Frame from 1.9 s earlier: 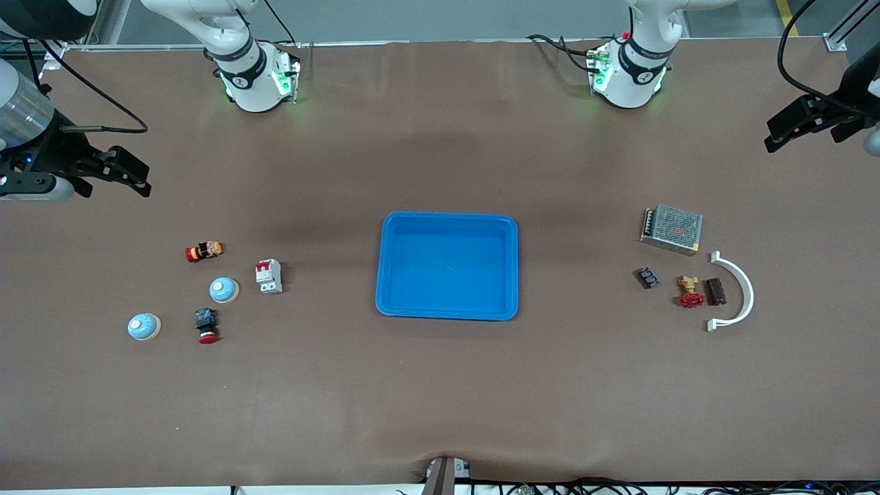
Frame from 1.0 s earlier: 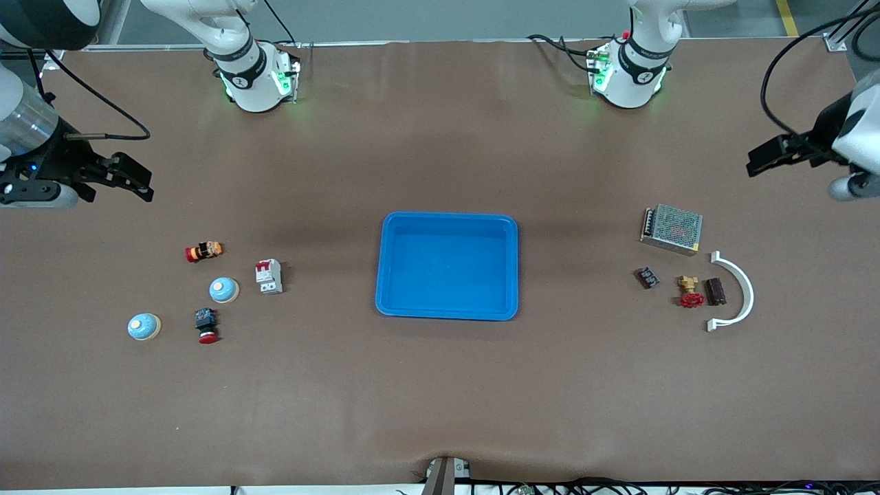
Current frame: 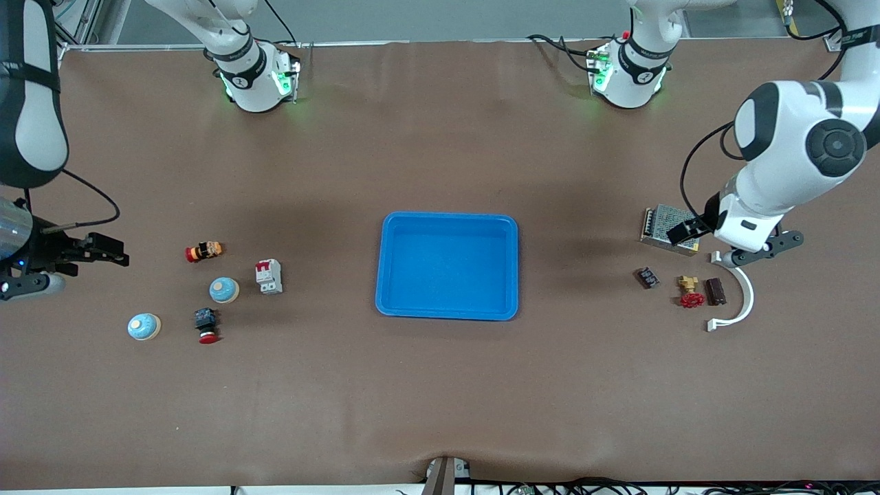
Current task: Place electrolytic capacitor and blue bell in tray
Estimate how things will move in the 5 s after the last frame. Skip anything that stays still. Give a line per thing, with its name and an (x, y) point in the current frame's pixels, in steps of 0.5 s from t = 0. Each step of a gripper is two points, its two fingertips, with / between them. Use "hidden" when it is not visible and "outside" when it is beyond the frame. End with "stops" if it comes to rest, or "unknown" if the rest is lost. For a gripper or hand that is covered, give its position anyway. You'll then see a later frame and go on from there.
small black electrolytic capacitor: (646, 278) (646, 278) (646, 278) (646, 278) (639, 276) (624, 273) (608, 270) (579, 267) (537, 264) (504, 259) (490, 256)
robot's left gripper: (673, 241)/(712, 227) (654, 261)/(680, 243) (644, 274)/(667, 257) (637, 281)/(656, 267) (642, 281)/(651, 275) (645, 285)/(654, 278) (623, 277)/(633, 270) (574, 268)/(584, 260) (535, 264)/(544, 255) (503, 260)/(512, 251) (489, 253)/(498, 244)
robot's right gripper: (79, 271)/(125, 262) (79, 299)/(124, 285) (98, 314)/(138, 297) (105, 326)/(143, 308) (110, 334)/(147, 315) (112, 337)/(149, 318) (113, 341)/(150, 322) (119, 339)/(154, 321) stops

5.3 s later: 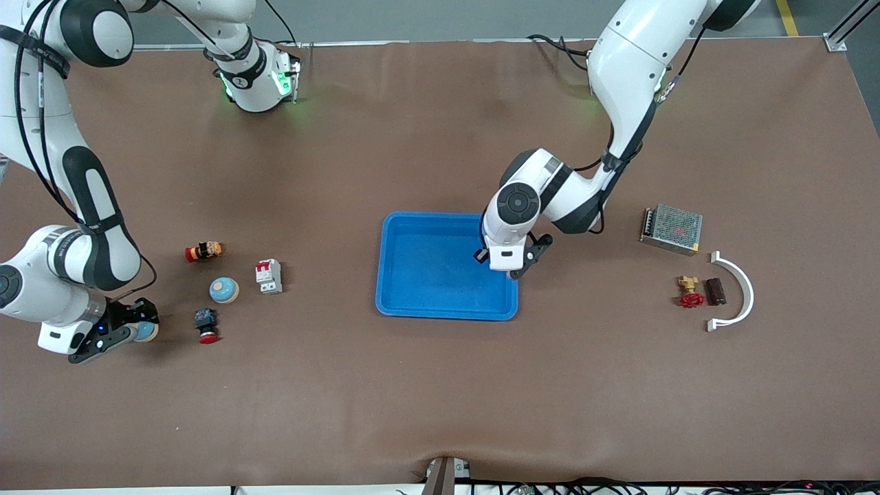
blue bell: (143, 326) (144, 329) (135, 334) (170, 333) (209, 329) (275, 311) (342, 294) (398, 276) (426, 258) (424, 256) (421, 252)
robot's left gripper: (488, 251)/(496, 242) (487, 248)/(496, 238) (484, 257)/(507, 231) (518, 269)/(547, 241) (586, 282)/(620, 256) (664, 288)/(697, 264) (721, 291)/(756, 274) (721, 298)/(751, 288) (715, 298)/(734, 293) (710, 296)/(725, 291) (720, 297)/(731, 294)
robot's right gripper: (129, 333)/(154, 320) (132, 334)/(156, 321) (123, 338)/(148, 325) (148, 337)/(175, 329) (193, 330)/(220, 329) (257, 314)/(282, 321) (332, 289)/(356, 301) (388, 264)/(412, 277) (415, 249)/(438, 262) (414, 249)/(437, 260) (409, 243)/(431, 254)

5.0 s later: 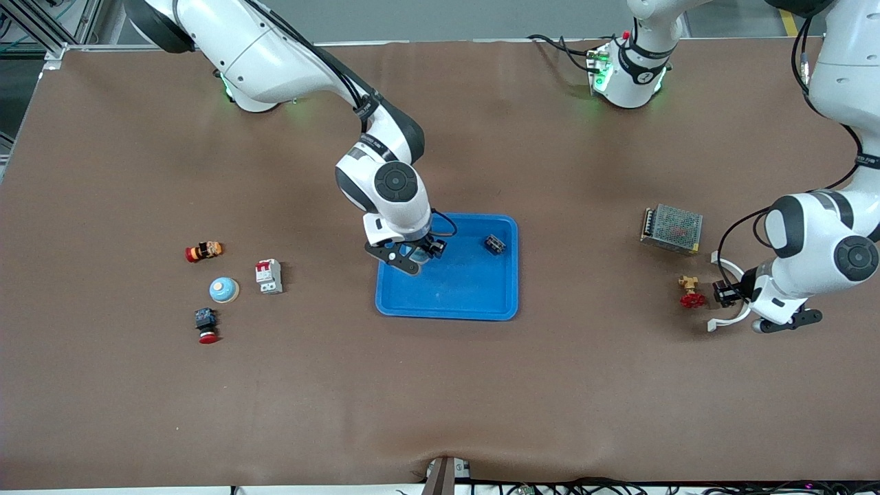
dark brown electrolytic capacitor: (722, 293) (706, 287) (685, 283) (651, 281) (606, 278) (552, 278) (517, 285) (502, 286) (494, 286) stops
robot's left gripper: (719, 297)/(731, 294) (719, 291)/(732, 288) (681, 289)/(693, 284) (650, 287)/(660, 280) (604, 283)/(613, 274) (551, 283)/(558, 273) (515, 290)/(522, 280) (496, 293)/(503, 283) (492, 291)/(498, 281) (489, 295)/(502, 277) (486, 314)/(506, 284)
robot's right gripper: (409, 243)/(431, 254) (408, 242)/(429, 252) (406, 242)/(428, 252) (407, 242)/(428, 252) (403, 238)/(434, 252) (381, 233)/(416, 247) (313, 231)/(355, 242) (233, 252)/(280, 258) (177, 269)/(224, 268) (146, 285)/(193, 280) (150, 305)/(193, 298)

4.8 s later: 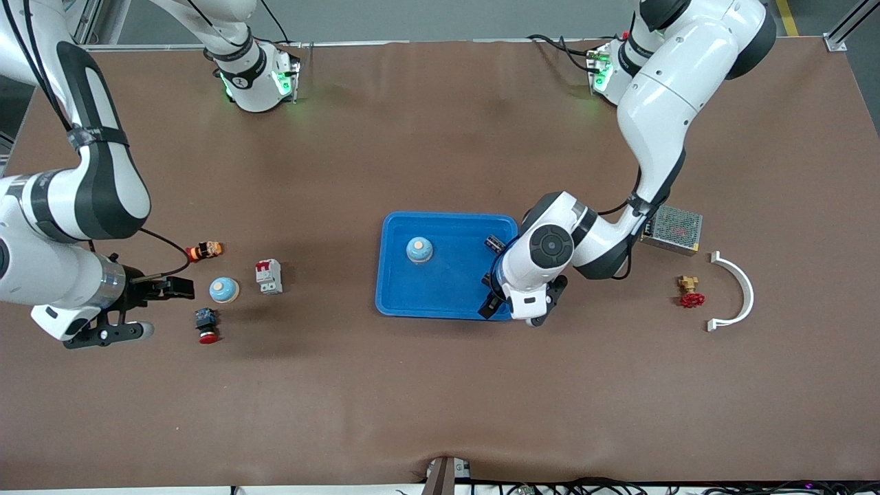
robot's left gripper: (485, 307)/(505, 278) (501, 319)/(523, 288) (564, 313)/(594, 284) (638, 298)/(676, 271) (707, 278)/(749, 252) (741, 261)/(789, 240) (749, 251)/(798, 229) (743, 227)/(796, 205) (756, 203)/(813, 185) (772, 181)/(833, 168) (764, 177)/(826, 169)
robot's right gripper: (147, 301)/(190, 294) (161, 310)/(201, 302) (171, 304)/(209, 297) (181, 298)/(217, 290) (185, 297)/(221, 290) (192, 297)/(227, 290) (192, 298)/(227, 290) (195, 297)/(230, 289) (206, 296)/(239, 288) stops

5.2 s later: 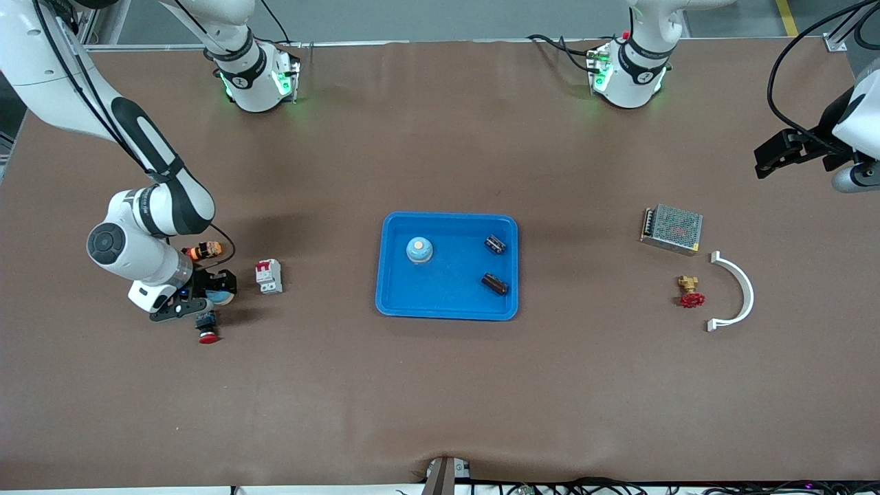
blue bell: (219, 290) (203, 288) (169, 291) (202, 294) (265, 286) (323, 280) (378, 277) (401, 271) (409, 277) (411, 283) (411, 285)
robot's right gripper: (209, 296)/(232, 290) (191, 293)/(216, 287) (154, 296)/(183, 289) (191, 296)/(221, 295) (251, 281)/(280, 288) (312, 277)/(338, 288) (369, 273)/(393, 284) (388, 264)/(413, 274) (398, 274)/(422, 283) (399, 279)/(423, 288) (400, 282)/(422, 291)

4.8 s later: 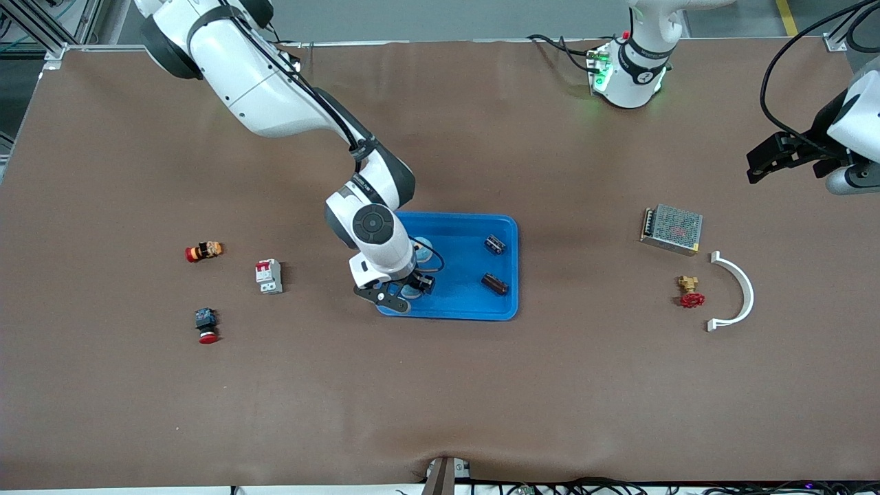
robot's left gripper: (752, 179)/(813, 173) (752, 179)/(813, 173) (752, 179)/(813, 173) (752, 179)/(813, 173) (752, 179)/(813, 173) (753, 179)/(814, 173) (757, 179)/(817, 173) (755, 179)/(816, 173) (738, 178)/(796, 171) stops
robot's right gripper: (400, 282)/(423, 290) (400, 282)/(423, 291) (396, 281)/(428, 293) (383, 268)/(418, 281) (363, 229)/(402, 244) (308, 190)/(352, 203) (218, 165)/(268, 173) (133, 173)/(186, 175) (97, 176)/(150, 177) (62, 172)/(115, 176) (52, 172)/(106, 177)

